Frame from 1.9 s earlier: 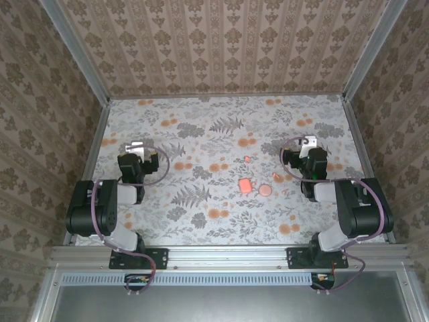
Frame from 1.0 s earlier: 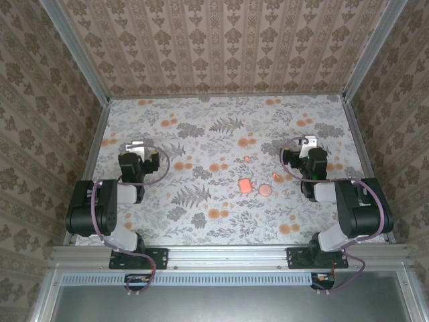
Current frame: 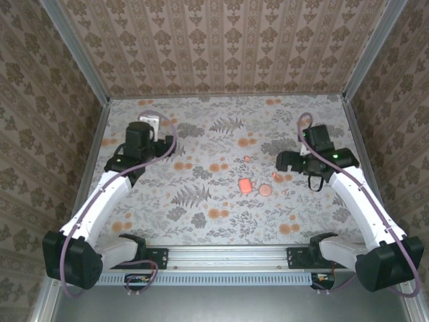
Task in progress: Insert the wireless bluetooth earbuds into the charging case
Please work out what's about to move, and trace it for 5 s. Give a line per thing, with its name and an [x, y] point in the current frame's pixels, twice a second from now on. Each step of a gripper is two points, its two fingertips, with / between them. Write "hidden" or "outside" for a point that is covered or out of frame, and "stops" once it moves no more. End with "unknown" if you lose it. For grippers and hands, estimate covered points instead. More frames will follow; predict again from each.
round pink charging case: [265, 191] [265, 191] [265, 191] [266, 191] [266, 186] [257, 176] [242, 166] [235, 163] [233, 160] [233, 163] [234, 166]
robot's left gripper: [150, 137]/[171, 138] [171, 170]/[190, 171] [171, 173]/[190, 173] [171, 171]/[190, 172] [176, 170]/[192, 172] [205, 164]/[215, 171] [226, 163]/[234, 174] [230, 159]/[236, 169] [233, 162]/[235, 166] [228, 162]/[230, 165] [232, 170]/[232, 173]
robot's right gripper: [281, 163]/[307, 166] [269, 190]/[287, 189] [261, 194]/[278, 192] [259, 192]/[273, 190] [260, 190]/[270, 189] [250, 166]/[258, 168] [239, 158]/[245, 161] [232, 161]/[238, 163] [231, 160]/[239, 162] [249, 163]/[256, 155] [244, 172]/[245, 158]

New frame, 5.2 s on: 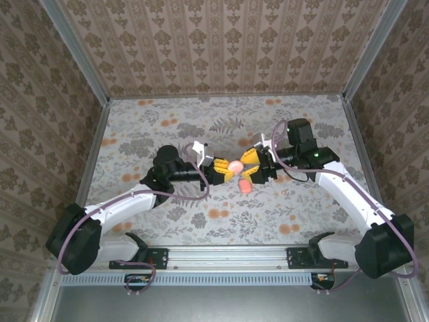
round pink charging case: [235, 167] [235, 168] [233, 174] [231, 180] [230, 183] [229, 181] [230, 177] [225, 172] [217, 167] [214, 166] [212, 166]
robot's left gripper: [232, 169]/[233, 172] [233, 170]/[233, 174] [226, 164]/[229, 179] [226, 175]/[227, 190] [228, 179]/[229, 190] [229, 182]/[229, 187] [229, 180]/[229, 185] [223, 176]/[224, 180] [217, 170]/[219, 173] [215, 170]/[216, 173] [212, 168]/[214, 172]
robot's right gripper: [242, 175]/[241, 162] [240, 172]/[240, 169] [243, 174]/[243, 172] [238, 182]/[238, 179] [235, 184]/[235, 182] [234, 185]/[234, 176] [238, 171]/[239, 161] [242, 162]/[245, 152] [253, 174]/[259, 166] [260, 186]/[258, 175] [258, 184]/[255, 175]

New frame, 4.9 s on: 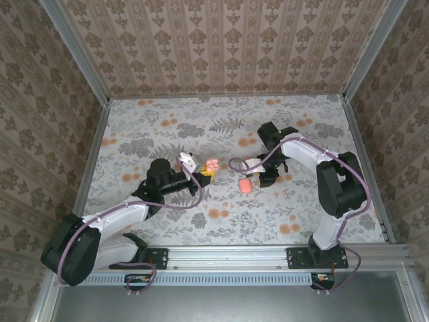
robot's right gripper: [259, 185]/[256, 175] [257, 185]/[254, 177] [257, 187]/[254, 180] [261, 192]/[258, 186] [264, 195]/[262, 189] [263, 189]/[262, 182] [260, 190]/[259, 184] [260, 194]/[259, 189] [259, 196]/[258, 192] [254, 180]/[259, 173] [259, 180]/[268, 177]

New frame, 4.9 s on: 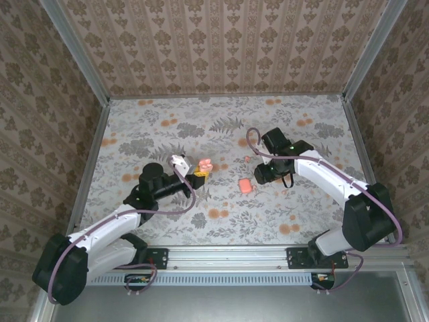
round pink charging case: [205, 166] [205, 167] [204, 167] [204, 167] [204, 166] [203, 166] [203, 166] [203, 166] [209, 169] [221, 169] [229, 162]
coral rectangular charging case: [245, 186] [245, 186] [243, 184] [239, 180] stops
robot's left gripper: [206, 169]/[208, 172] [205, 170]/[207, 173] [205, 170]/[207, 173] [204, 170]/[206, 173] [203, 169]/[205, 172] [203, 169]/[205, 172] [203, 169]/[205, 172] [203, 170]/[205, 173] [206, 172]/[209, 175] [221, 174]/[223, 177] [232, 164]/[234, 167]
robot's right gripper: [259, 178]/[268, 174] [257, 190]/[268, 186] [255, 193]/[267, 188] [250, 187]/[262, 183] [249, 182]/[261, 180] [251, 187]/[260, 185] [253, 188]/[260, 187] [255, 188]/[259, 187] [255, 184]/[258, 184] [252, 168]/[256, 168] [250, 156]/[252, 157]

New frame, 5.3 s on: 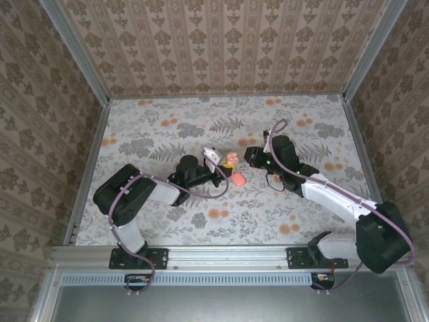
round pink charging case: [232, 158] [232, 158] [232, 158] [232, 157] [232, 156] [232, 155] [232, 154] [231, 153] [231, 151] [230, 150] [230, 148]
robot's left gripper: [233, 163]/[235, 165] [233, 163]/[235, 165] [234, 163]/[236, 165] [234, 162]/[236, 164] [234, 161]/[236, 164] [234, 159]/[236, 161] [233, 158]/[236, 161] [233, 157]/[235, 160] [233, 155]/[235, 158] [233, 154]/[235, 157] [232, 151]/[234, 154]
robot's right gripper: [245, 152]/[248, 152] [239, 152]/[242, 152] [235, 154]/[238, 154] [235, 153]/[238, 153] [236, 153]/[238, 154] [234, 153]/[237, 154] [234, 153]/[237, 153] [232, 151]/[237, 152] [232, 149]/[238, 150] [231, 148]/[238, 149] [232, 147]/[241, 147]

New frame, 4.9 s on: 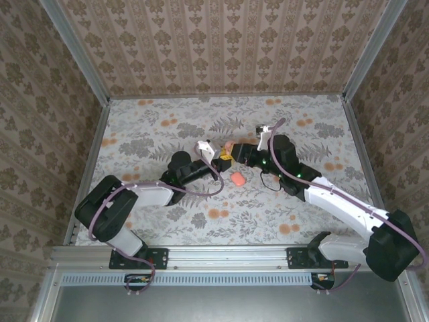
robot's right gripper: [231, 147]/[240, 148] [238, 146]/[246, 147] [237, 150]/[243, 152] [236, 150]/[241, 152] [236, 151]/[241, 153] [236, 152]/[240, 154] [236, 153]/[239, 154] [235, 152]/[238, 154] [234, 152]/[237, 153] stops

